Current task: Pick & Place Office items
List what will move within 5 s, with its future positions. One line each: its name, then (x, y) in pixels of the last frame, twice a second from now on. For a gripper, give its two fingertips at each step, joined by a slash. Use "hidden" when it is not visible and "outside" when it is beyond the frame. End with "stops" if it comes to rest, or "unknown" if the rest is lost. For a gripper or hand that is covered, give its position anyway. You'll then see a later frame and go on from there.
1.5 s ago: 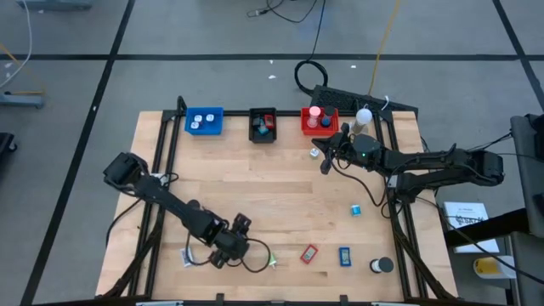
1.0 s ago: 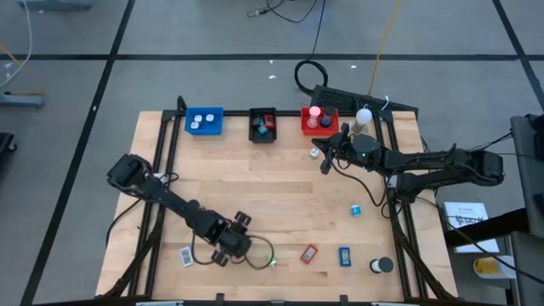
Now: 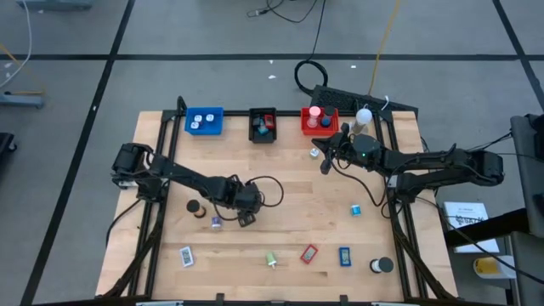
robot's left gripper: (245, 195)/(250, 208) (246, 193)/(250, 207) (247, 196)/(249, 203) (249, 167)/(252, 174) (259, 125)/(264, 130) (265, 129)/(266, 135) (263, 131)/(264, 138) (264, 132)/(265, 140) (261, 137)/(261, 144) (260, 149)/(260, 149) (255, 143)/(255, 143)

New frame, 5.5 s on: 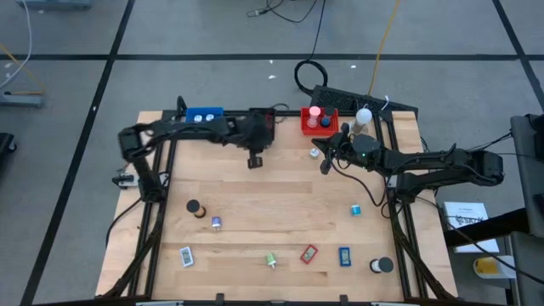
robot's left gripper: (266, 147)/(266, 148) (260, 161)/(260, 162) (255, 173)/(255, 173) (255, 177)/(255, 177) (251, 167)/(251, 167) (245, 165)/(245, 165) (245, 165)/(245, 165) (235, 156)/(236, 157) (231, 150)/(232, 151) stops
robot's right gripper: (312, 139)/(312, 139) (312, 139)/(312, 139) (312, 133)/(312, 132) (317, 144)/(318, 144) (315, 147)/(319, 142) (309, 156)/(317, 145) (308, 157)/(314, 147) (301, 152)/(304, 147) (261, 163)/(262, 157) (256, 170)/(257, 163) (256, 176)/(257, 169)

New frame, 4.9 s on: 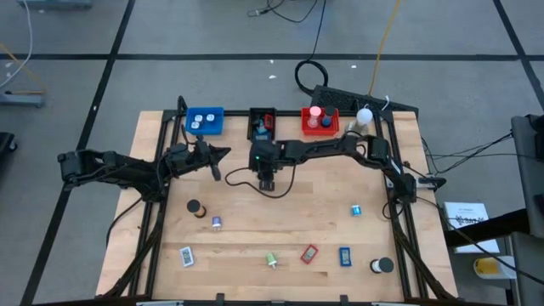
robot's left gripper: (231, 149)/(231, 149) (231, 150)/(231, 150) (234, 156)/(234, 157) (244, 164)/(245, 168) (254, 159)/(254, 173) (263, 162)/(261, 176) (261, 164)/(259, 176) (260, 166)/(259, 175) (259, 167)/(258, 174) (245, 155)/(246, 162) (207, 116)/(213, 120)
robot's right gripper: (257, 175)/(257, 169) (254, 176)/(255, 165) (274, 165)/(274, 160) (298, 162)/(298, 162) stops

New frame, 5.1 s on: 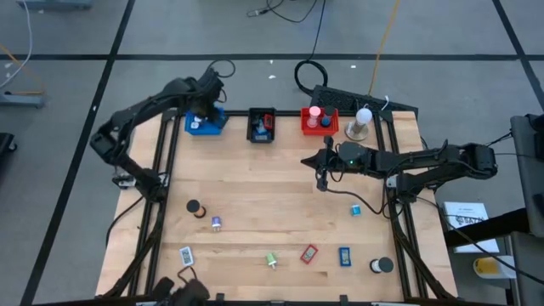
robot's left gripper: (207, 115)/(212, 118) (202, 118)/(208, 121) (203, 121)/(209, 123) (203, 123)/(210, 125) (200, 124)/(207, 125) (200, 124)/(207, 125) (201, 124)/(208, 125) (201, 123)/(212, 126) (197, 116)/(208, 120) (218, 126)/(218, 127) (239, 153)/(240, 154)
robot's right gripper: (301, 161)/(301, 161) (301, 161)/(301, 161) (301, 161)/(301, 161) (301, 161)/(301, 161) (301, 161)/(301, 161) (301, 161)/(301, 161) (301, 161)/(301, 161) (301, 161)/(301, 161) (301, 161)/(301, 161) (301, 161)/(301, 161) (298, 178)/(298, 178)

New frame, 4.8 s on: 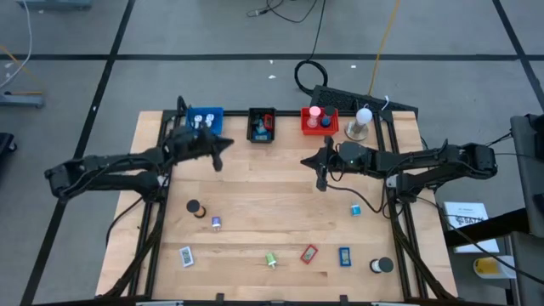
small red box: (309, 253) (309, 253) (309, 253) (309, 253) (309, 253) (309, 253) (302, 240) (285, 188) (278, 177) stops
robot's left gripper: (234, 140)/(235, 141) (247, 164)/(248, 166) (252, 175)/(252, 176) stops
robot's right gripper: (300, 161)/(300, 161) (300, 188)/(300, 188) (316, 213)/(316, 205) (317, 248)/(314, 232) (316, 263)/(308, 248) (315, 258)/(309, 246) (310, 246)/(306, 237) (288, 193)/(289, 185) (279, 180)/(280, 172) (278, 181)/(279, 171) (283, 174)/(284, 163)

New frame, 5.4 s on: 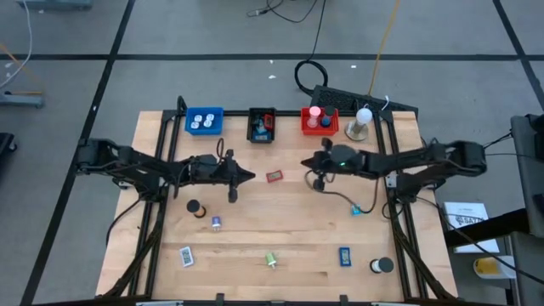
small red box: (275, 177) (275, 177) (275, 177) (275, 177) (275, 177) (275, 177) (272, 175) (269, 170) (268, 164) stops
robot's left gripper: (255, 175)/(256, 176) (264, 171)/(264, 172) (272, 175)/(272, 176) (275, 175)/(275, 176) (271, 163)/(274, 172) (275, 163)/(279, 177) (272, 170)/(274, 178) (267, 164)/(268, 171) (264, 145)/(264, 145) (267, 157)/(269, 169) (270, 158)/(271, 170)
robot's right gripper: (300, 163)/(300, 162) (309, 159)/(309, 159) (315, 155)/(315, 155) stops

